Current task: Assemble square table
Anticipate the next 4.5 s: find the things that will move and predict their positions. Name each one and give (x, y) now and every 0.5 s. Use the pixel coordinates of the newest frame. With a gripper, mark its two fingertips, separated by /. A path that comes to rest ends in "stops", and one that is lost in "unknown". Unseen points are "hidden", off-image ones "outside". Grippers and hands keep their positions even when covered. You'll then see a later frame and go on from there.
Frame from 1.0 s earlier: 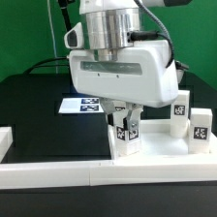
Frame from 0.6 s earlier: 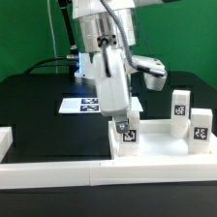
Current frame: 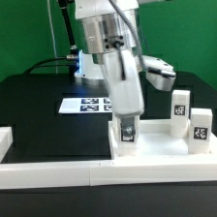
white table leg with tags: (128, 134) (129, 134) (127, 134) (123, 133) (123, 133) (123, 133) (127, 134) stops
white square tabletop with legs: (163, 141) (163, 141) (162, 141) (158, 140) (158, 140) (159, 140) (161, 140) (161, 140) (163, 139) (162, 141)
gripper: (126, 122)/(125, 132) (117, 119)/(143, 130) (106, 123)/(148, 123) (95, 134)/(137, 133) (106, 133)/(130, 133) (110, 132)/(127, 134) (115, 130)/(123, 135) (116, 130)/(119, 136) (124, 128)/(119, 135) (128, 124)/(117, 139)

